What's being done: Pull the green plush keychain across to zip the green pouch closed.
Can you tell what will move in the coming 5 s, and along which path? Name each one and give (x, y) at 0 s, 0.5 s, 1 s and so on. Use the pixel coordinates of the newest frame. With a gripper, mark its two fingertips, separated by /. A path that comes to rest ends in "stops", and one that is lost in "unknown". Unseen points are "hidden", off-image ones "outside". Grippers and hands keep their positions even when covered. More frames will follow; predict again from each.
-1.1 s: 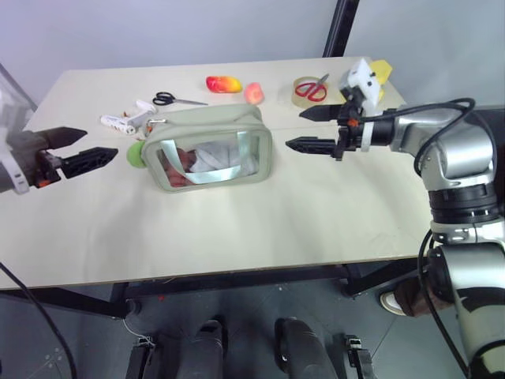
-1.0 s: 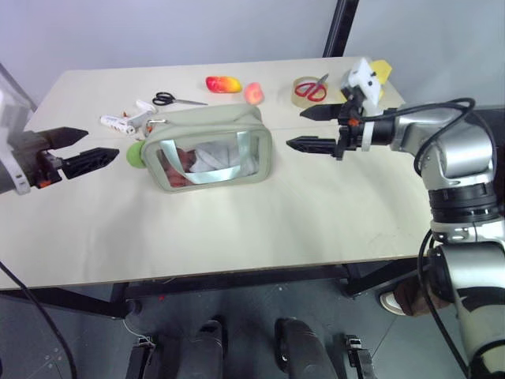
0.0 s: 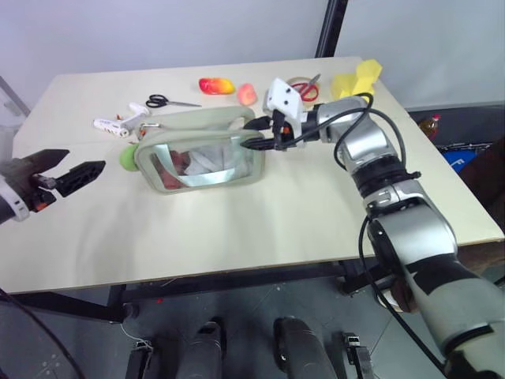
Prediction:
green pouch with clear window: (200, 150) (200, 158) (208, 164) stops
green plush keychain: (132, 156) (128, 149) (139, 160) (140, 158) (139, 158) (136, 147) (149, 131) (178, 128) (178, 131) (180, 130) (184, 132)
left gripper: (69, 152)/(106, 163) (65, 150)/(101, 162) (92, 150)/(124, 162) (119, 153)/(145, 161) (118, 151)/(137, 155) (124, 145)/(135, 147) (138, 128)/(144, 132) (161, 125)/(170, 135) (131, 126)/(155, 156) (148, 144)/(160, 156) (147, 153)/(157, 159)
right gripper: (243, 127)/(239, 144) (242, 141)/(237, 151) (254, 154)/(250, 163) (255, 152)/(251, 162) (255, 152)/(251, 162) (255, 152)/(251, 160) (254, 150)/(250, 159) (252, 149)/(248, 159) (252, 149)/(247, 159) (252, 149)/(247, 159) (250, 131)/(246, 153)

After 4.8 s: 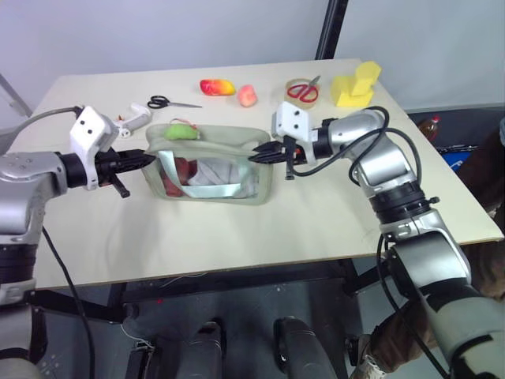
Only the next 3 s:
green plush keychain: (181, 132) (187, 133) (189, 134) (200, 127) (262, 138) (295, 167) (286, 173)
left gripper: (147, 152)/(156, 158) (148, 155)/(158, 161) (149, 156)/(159, 161) (150, 154)/(159, 160) (153, 155)/(162, 161) (155, 156)/(165, 163) (151, 157)/(167, 171)
right gripper: (252, 149)/(247, 159) (247, 104)/(245, 144) (181, 114)/(178, 157) (198, 122)/(194, 136) (260, 135)/(257, 143) (293, 162)/(291, 170) (284, 161)/(279, 176)

